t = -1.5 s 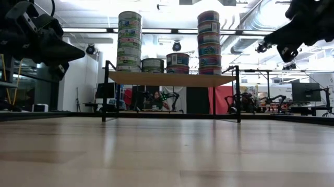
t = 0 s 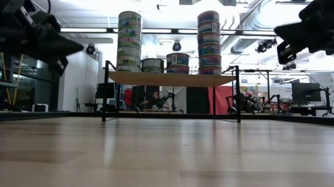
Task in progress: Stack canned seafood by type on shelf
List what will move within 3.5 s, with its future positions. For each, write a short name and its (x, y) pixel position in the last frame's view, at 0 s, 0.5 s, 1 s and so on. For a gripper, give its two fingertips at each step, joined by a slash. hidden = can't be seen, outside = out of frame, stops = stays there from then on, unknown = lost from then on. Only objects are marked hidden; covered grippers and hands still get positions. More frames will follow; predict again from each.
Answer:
robot's left gripper: (83, 50)/(83, 50) (79, 30)/(79, 30) (80, 38)/(80, 38) stops
robot's right gripper: (275, 32)/(275, 32) (274, 40)/(274, 40) stops

